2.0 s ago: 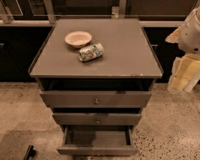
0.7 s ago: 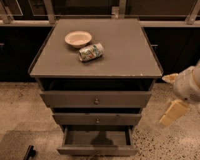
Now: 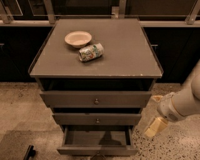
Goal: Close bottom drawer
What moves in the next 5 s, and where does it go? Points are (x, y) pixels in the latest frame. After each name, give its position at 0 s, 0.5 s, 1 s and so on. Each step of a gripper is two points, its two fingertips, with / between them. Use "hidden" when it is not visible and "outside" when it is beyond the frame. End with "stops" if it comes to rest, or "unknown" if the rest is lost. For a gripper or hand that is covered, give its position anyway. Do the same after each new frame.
robot gripper with yellow fingers: (152, 98)/(147, 136) (146, 104)/(142, 135) (143, 109)/(141, 128) (139, 119)/(138, 125) (131, 127)/(131, 130) (122, 136)/(122, 139) (112, 144)/(113, 147) (110, 148)/(111, 151) (110, 151)/(112, 154) (111, 155)/(112, 157) (111, 154)/(113, 157)

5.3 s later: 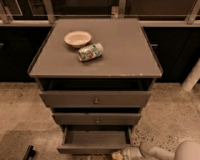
gray drawer with metal knob: (97, 139) (98, 136) (98, 133) (98, 131) (98, 131) (98, 130) (98, 128) (98, 127) stops
robot gripper with yellow fingers: (112, 154)/(113, 157) (111, 150)/(112, 153) (111, 146)/(112, 149) (110, 144)/(112, 147) (110, 143)/(111, 146) (110, 141)/(111, 144) (110, 138)/(111, 141) (110, 136)/(111, 138) (112, 137)/(113, 139) (115, 140)/(116, 143) (116, 142)/(117, 144)

